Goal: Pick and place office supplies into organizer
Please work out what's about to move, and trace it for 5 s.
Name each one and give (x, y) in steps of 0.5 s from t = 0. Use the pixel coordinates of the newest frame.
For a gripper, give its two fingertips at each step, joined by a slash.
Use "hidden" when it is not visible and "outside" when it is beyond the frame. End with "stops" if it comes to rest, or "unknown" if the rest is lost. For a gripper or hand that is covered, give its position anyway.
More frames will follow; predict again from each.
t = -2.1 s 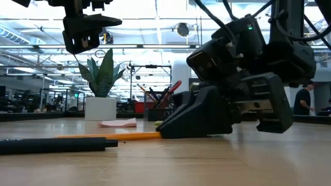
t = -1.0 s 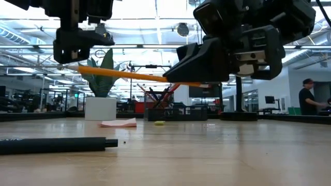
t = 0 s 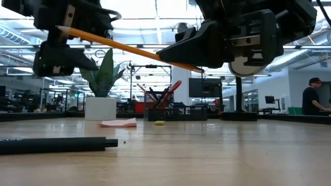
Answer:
orange pencil: (132, 50) (132, 50) (132, 51) (132, 54) (133, 51) hidden hidden hidden hidden (158, 15) (170, 43)
robot's left gripper: (98, 69)/(111, 31) (91, 78)/(106, 33) (97, 56)/(100, 43) (90, 64)/(90, 61) (121, 46)/(122, 44) outside outside outside (157, 2)/outside (151, 46)/(153, 28) (131, 59)/(129, 42)
robot's right gripper: (160, 56)/(160, 56) (160, 55)/(159, 55) (160, 56)/(160, 56) (162, 50)/(159, 51) outside outside outside/(205, 1) outside outside outside (182, 28)/(182, 28)

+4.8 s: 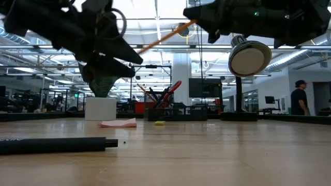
orange pencil: (170, 35) (171, 55) (168, 61) (165, 68) (159, 79) (159, 86) (161, 100) stops
robot's left gripper: (137, 73)/(142, 60) (111, 49)/(104, 32) (107, 43)/(99, 27) (107, 41)/(99, 25) (107, 44)/(100, 28) (107, 46)/(101, 31) (107, 48)/(100, 32) (107, 51)/(100, 35) (106, 53)/(100, 37) (108, 52)/(102, 36) (108, 56)/(104, 40)
robot's right gripper: (184, 13)/(184, 13) (179, 34)/(179, 34) (173, 36)/(173, 36) (165, 52)/(165, 52) (157, 70)/(157, 70) (154, 66)/(156, 68) (149, 47)/(151, 50) (156, 69)/(154, 75) (183, 57)/(171, 67) (163, 59)/(154, 67) (102, 83)/(105, 93)

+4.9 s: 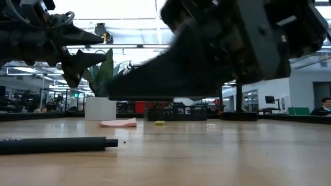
black pen with white lettering: (49, 146) (49, 146) (49, 146) (49, 145) (48, 145) (48, 145) (55, 116) (70, 89) (79, 82) (79, 81) (78, 77)
robot's left gripper: (108, 56)/(103, 40) (108, 59)/(104, 44) (108, 59)/(104, 44) (108, 62)/(104, 46) (108, 62)/(104, 46) (108, 62)/(104, 46) (104, 60)/(100, 40) (106, 62)/(103, 36) (93, 80)/(95, 53) (59, 98)/(62, 69) (54, 98)/(56, 68)
robot's right gripper: (114, 86)/(114, 93) (90, 91)/(100, 96) (98, 113)/(105, 114) (66, 148)/(82, 142) (82, 169)/(88, 163) (87, 164)/(88, 162) (110, 118)/(110, 116) (119, 69)/(118, 68) (126, 77)/(125, 76) (126, 77)/(125, 76) (123, 73)/(122, 72)

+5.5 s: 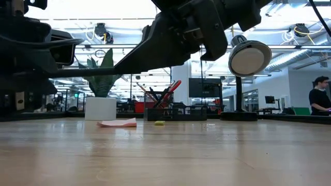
black pen with white lettering: (76, 73) (83, 71) (94, 54) (106, 28) (111, 18) (112, 19) (118, 22) (128, 29) (137, 35) (161, 50) (163, 56)
robot's left gripper: (53, 92)/(54, 74) (56, 77)/(56, 71) (74, 61)/(73, 57) (95, 25)/(93, 20) (98, 26)/(97, 21) (98, 26)/(96, 22) (99, 28)/(97, 22) (103, 37)/(99, 24) (99, 90)/(98, 70) (107, 87)/(110, 69) (109, 85)/(111, 67)
robot's right gripper: (120, 69)/(119, 68) (123, 73)/(122, 72) outside outside/(186, 11) (160, 8)/(157, 25) (143, 3)/(142, 20) (143, 10)/(142, 13) (142, 13)/(142, 15) (156, 24)/(156, 26) (171, 36)/(171, 37) (169, 45)/(170, 45)

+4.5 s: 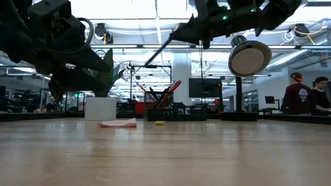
black pen with white lettering: (161, 50) (163, 56) (159, 80) (159, 87) (160, 93) (160, 100) stops
robot's left gripper: (107, 87)/(110, 69) (109, 85)/(111, 67) (111, 78)/(112, 60) (111, 78)/(112, 59) (112, 77)/(112, 58) (111, 78)/(112, 59) (110, 80)/(111, 62) (106, 79)/(105, 60) (109, 79)/(110, 61) (108, 79)/(109, 61) (107, 79)/(108, 60)
robot's right gripper: (171, 36)/(171, 37) (169, 45)/(170, 45) (162, 67)/(163, 67) (162, 84)/(162, 84) (158, 80)/(160, 80) (157, 72)/(160, 73) (221, 78)/(212, 84) outside outside outside outside

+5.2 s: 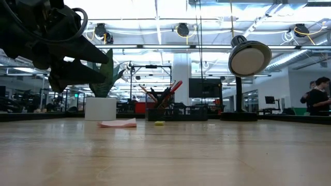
black pen: hidden hidden hidden (304, 99) (226, 73) (170, 47) (153, 39) (149, 37) (150, 36) (152, 36) (153, 35)
robot's left gripper: (107, 79)/(108, 60) (108, 79)/(109, 60) (108, 78)/(110, 59) (108, 78)/(110, 59) (114, 64)/(115, 45) (121, 27)/(118, 0) (132, 24)/outside (141, 25)/(139, 1) (151, 27)/(151, 11) (151, 23)/(151, 16) (151, 21)/(151, 17)
robot's right gripper: outside outside outside outside/(330, 105) (210, 66)/(209, 67) (161, 39)/(161, 40) (148, 33)/(148, 35) (144, 31)/(145, 32) (144, 31)/(145, 32) (144, 30)/(144, 32) (151, 41)/(152, 46)

